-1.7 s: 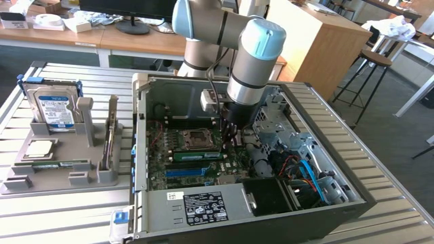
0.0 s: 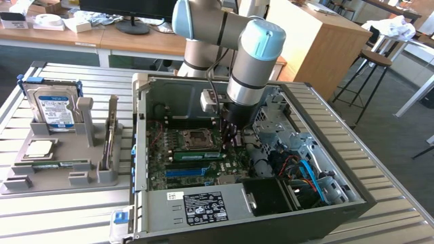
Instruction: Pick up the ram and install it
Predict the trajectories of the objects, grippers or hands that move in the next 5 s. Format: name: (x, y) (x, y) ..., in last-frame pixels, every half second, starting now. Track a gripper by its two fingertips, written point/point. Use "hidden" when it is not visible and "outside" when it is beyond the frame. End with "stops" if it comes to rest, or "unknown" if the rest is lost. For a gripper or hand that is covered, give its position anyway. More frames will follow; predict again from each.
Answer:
gripper: (222, 151)/(222, 151) (222, 151)/(222, 151) (223, 149)/(223, 150) (224, 147)/(224, 147) (224, 145)/(224, 145) (225, 144)/(225, 144) (225, 143)/(225, 143) (222, 144)/(222, 144) (214, 144)/(215, 144) (208, 144)/(208, 144) (202, 144)/(202, 144)

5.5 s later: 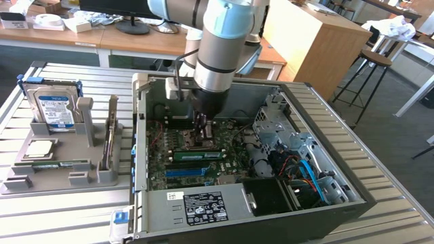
gripper: (197, 144)/(197, 145) (192, 145)/(192, 145) (189, 145)/(189, 145) (189, 145)/(189, 145) (189, 146)/(189, 146) (189, 147)/(189, 147) stops

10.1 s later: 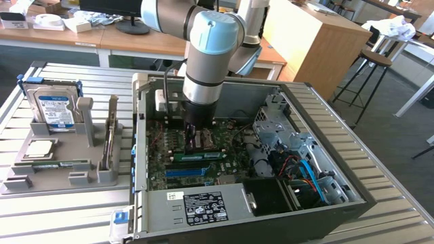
gripper: (188, 153)/(188, 153) (188, 153)/(188, 153) (188, 153)/(188, 153) (188, 153)/(188, 153) (188, 153)/(188, 153) (188, 152)/(188, 152) (189, 150)/(189, 150) (189, 146)/(189, 146) (190, 142)/(190, 142) (191, 139)/(191, 139) (191, 137)/(191, 137)

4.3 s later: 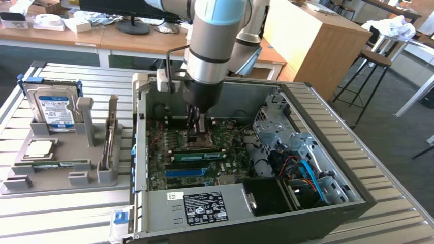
gripper: (191, 140)/(191, 140) (191, 138)/(191, 138) (191, 136)/(192, 136) (192, 136)/(192, 136) (193, 136)/(193, 136) (197, 136)/(197, 136) (200, 136)/(200, 136) (204, 136)/(204, 136) (206, 136)/(206, 136) stops

